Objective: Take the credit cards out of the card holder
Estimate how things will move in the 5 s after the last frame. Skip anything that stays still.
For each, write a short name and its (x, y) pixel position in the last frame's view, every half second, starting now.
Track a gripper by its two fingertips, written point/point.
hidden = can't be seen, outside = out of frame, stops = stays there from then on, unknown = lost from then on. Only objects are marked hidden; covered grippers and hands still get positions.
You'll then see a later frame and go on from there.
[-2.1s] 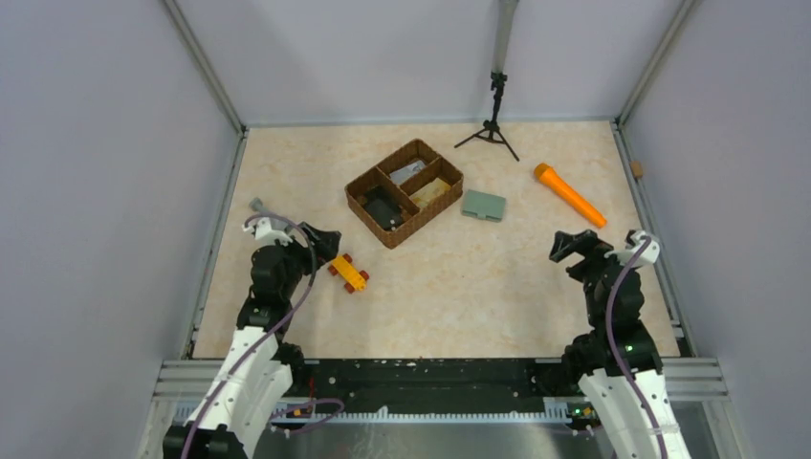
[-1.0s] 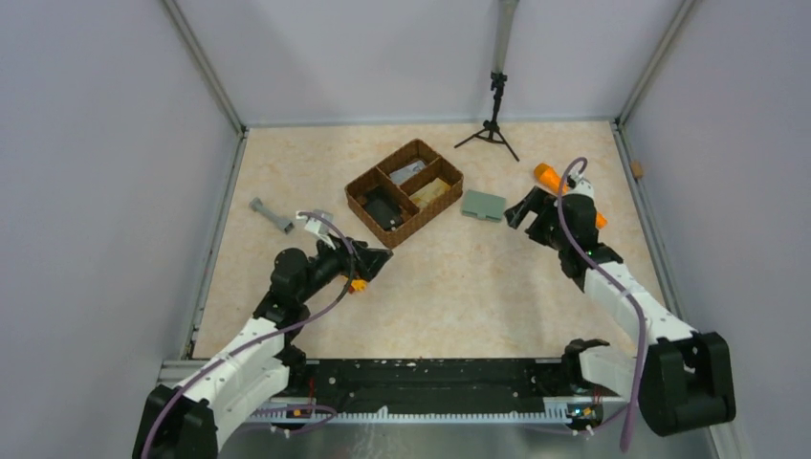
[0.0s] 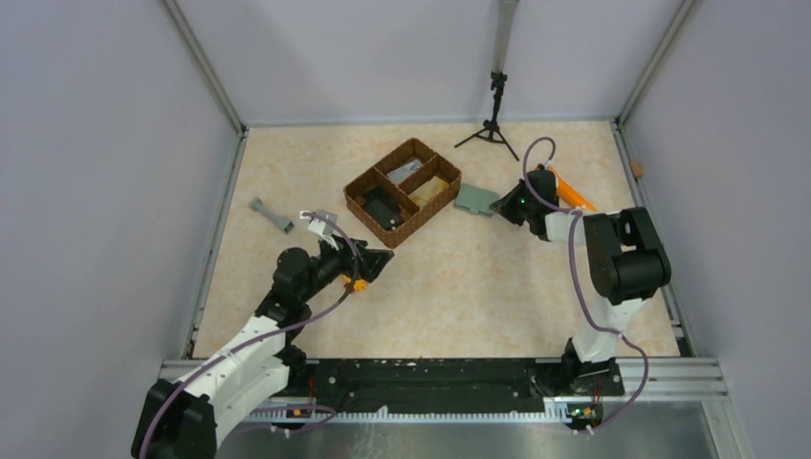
green card holder: (476, 199) (478, 204) (459, 227) (436, 258) (441, 260) (438, 264) (428, 269) (416, 264) (409, 250) stops
robot's left gripper: (368, 241)/(392, 251) (371, 242)/(394, 253) (383, 247)/(401, 262) (386, 246)/(403, 262) (390, 255)/(414, 279) (402, 264)/(425, 296) (401, 263)/(420, 287) (409, 272)/(411, 275) (399, 256)/(401, 258) (405, 264)/(407, 267) (407, 259)/(409, 262)
robot's right gripper: (493, 207)/(493, 207) (496, 198)/(496, 198) (461, 228)/(461, 228) (451, 248)/(451, 248) (460, 245)/(460, 245) (451, 251)/(451, 251) (435, 260)/(435, 260) (433, 229)/(442, 246) (413, 262)/(423, 265) (405, 263)/(411, 264) (405, 257)/(409, 258)

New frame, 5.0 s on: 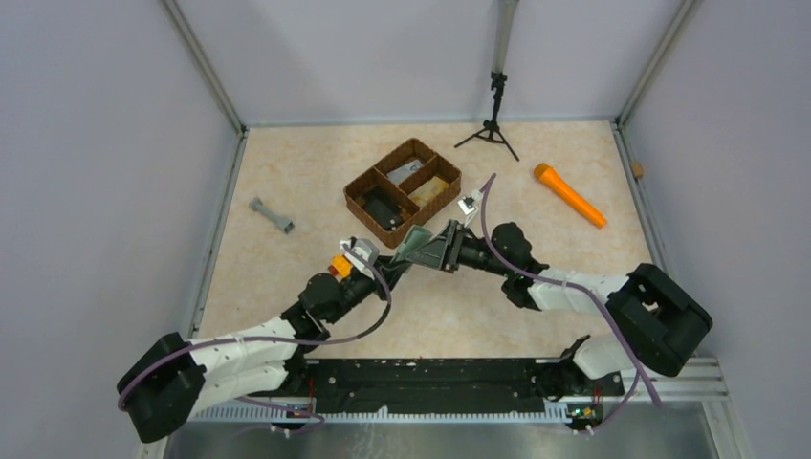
green card holder: (411, 246) (417, 259) (411, 250) (410, 256) (409, 257) (410, 262) (415, 263) (418, 269) (422, 278) stops
robot's left gripper: (407, 259)/(410, 261) (411, 268)/(414, 270) (406, 261)/(408, 263) (406, 268)/(409, 270) (405, 262)/(412, 270) (396, 257)/(413, 274) (394, 255)/(404, 265) (398, 258)/(398, 258) (398, 255)/(409, 263) (392, 253)/(407, 262) (392, 259)/(410, 270)
robot's right gripper: (406, 256)/(409, 257) (400, 239)/(402, 236) (424, 231)/(442, 232) (411, 245)/(430, 255) (411, 244)/(422, 249) (413, 254)/(425, 259) (422, 256)/(435, 259) (421, 261)/(445, 262) (431, 271)/(460, 267) (427, 274)/(450, 271) (432, 271)/(442, 270)

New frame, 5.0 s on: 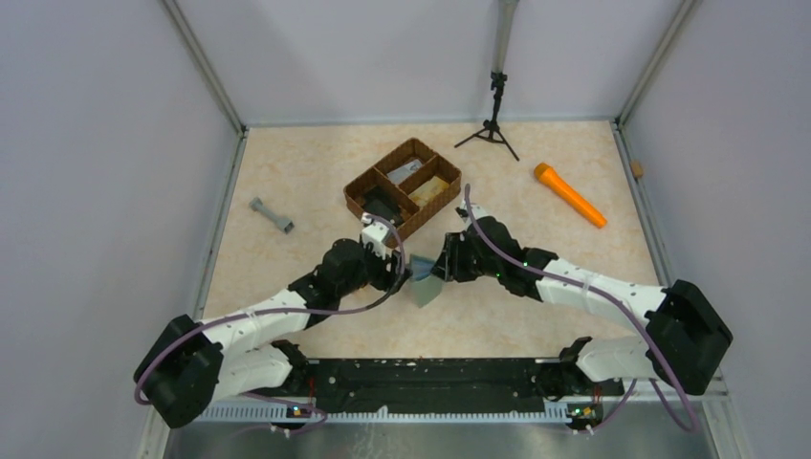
robot's left gripper: (393, 259)/(411, 271) (397, 265)/(414, 274) (408, 277)/(410, 278) (410, 281)/(413, 283) (417, 289)/(417, 289) (418, 290)/(418, 290) (416, 287)/(416, 287) (416, 286)/(416, 286) (417, 287)/(417, 287) (410, 275)/(410, 275) (392, 264)/(399, 268)
robot's right gripper: (433, 271)/(442, 270) (437, 271)/(442, 270) (443, 267)/(447, 266) (440, 271)/(463, 264) (429, 291)/(456, 278) (435, 287)/(464, 272) (436, 288)/(462, 271) (445, 274)/(459, 266) (434, 269)/(460, 255) (427, 265)/(443, 253) (440, 258)/(440, 258)

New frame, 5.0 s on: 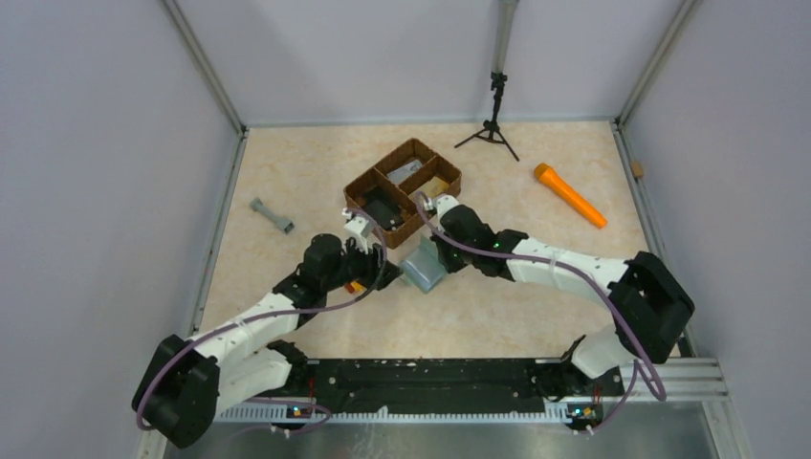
green card holder: (423, 265) (439, 242) (452, 221) (445, 214) (441, 209) (442, 214) (445, 244) (424, 275) (413, 282) (409, 287) (405, 293)
robot's left gripper: (388, 262)/(402, 269) (387, 264)/(407, 267) (395, 254)/(405, 252) (388, 236)/(391, 222) (403, 227)/(408, 212) (415, 231)/(418, 224) (418, 231)/(418, 231) (422, 262)/(422, 262) (398, 256)/(398, 256) (401, 258)/(401, 258) (381, 274)/(381, 274)
robot's right gripper: (442, 258)/(442, 258) (458, 243)/(458, 243) (463, 222)/(463, 222) (458, 211)/(458, 211) (455, 210)/(455, 210) (454, 209)/(455, 209) (460, 231)/(466, 234) (460, 271)/(485, 277) (449, 284)/(466, 286) (437, 281)/(454, 282) (429, 298)/(442, 299)

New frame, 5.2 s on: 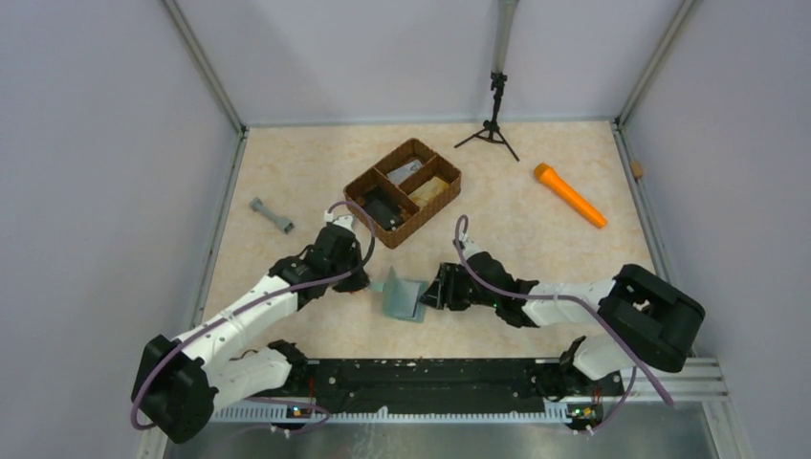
robot's left gripper: (367, 280)/(367, 280) (358, 285)/(358, 285) (364, 292)/(364, 292) (371, 293)/(373, 293) (370, 303)/(387, 300) (377, 304)/(389, 301) (370, 308)/(390, 302) stops
robot's right gripper: (420, 299)/(431, 299) (406, 297)/(415, 297) (389, 294)/(396, 294) (382, 300)/(396, 299) (390, 300)/(402, 299) (382, 298)/(397, 297) (382, 298)/(395, 302) (379, 295)/(392, 300) (379, 298)/(392, 304) (376, 295)/(387, 301) (392, 290)/(392, 290)

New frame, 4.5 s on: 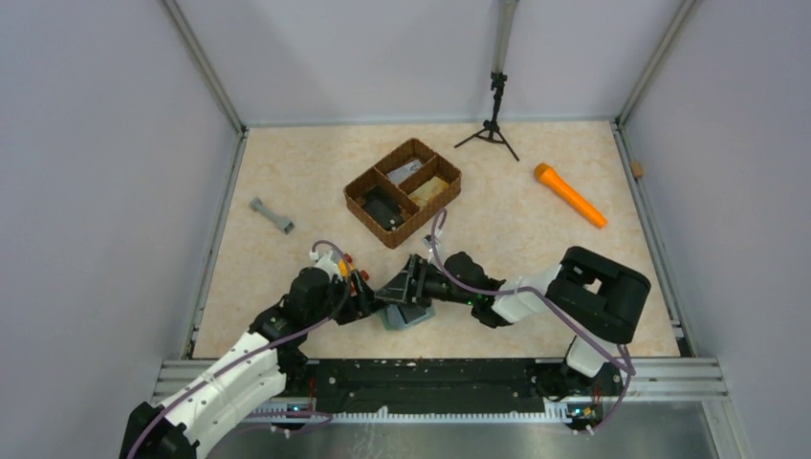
green card holder: (407, 311) (408, 309) (405, 305) (403, 297) (419, 276) (433, 271) (440, 272) (451, 272) (453, 272) (444, 267) (439, 262)
robot's left gripper: (369, 309)/(388, 302) (367, 312)/(389, 304) (372, 313)/(384, 308) (383, 299)/(383, 299) (399, 276)/(399, 276) (412, 270)/(412, 270) (414, 271)/(414, 271) (387, 253)/(404, 253) (411, 262)/(423, 263) (441, 266)/(448, 265) (442, 262)/(443, 262)
robot's right gripper: (376, 294)/(388, 299) (393, 290)/(393, 290) (414, 290)/(414, 290) (419, 286)/(446, 284) (446, 276)/(465, 276) (455, 273)/(468, 272) (457, 269)/(458, 269) (469, 269)/(469, 269) (475, 272)/(476, 272) (461, 265)/(461, 265) (458, 264)/(458, 264)

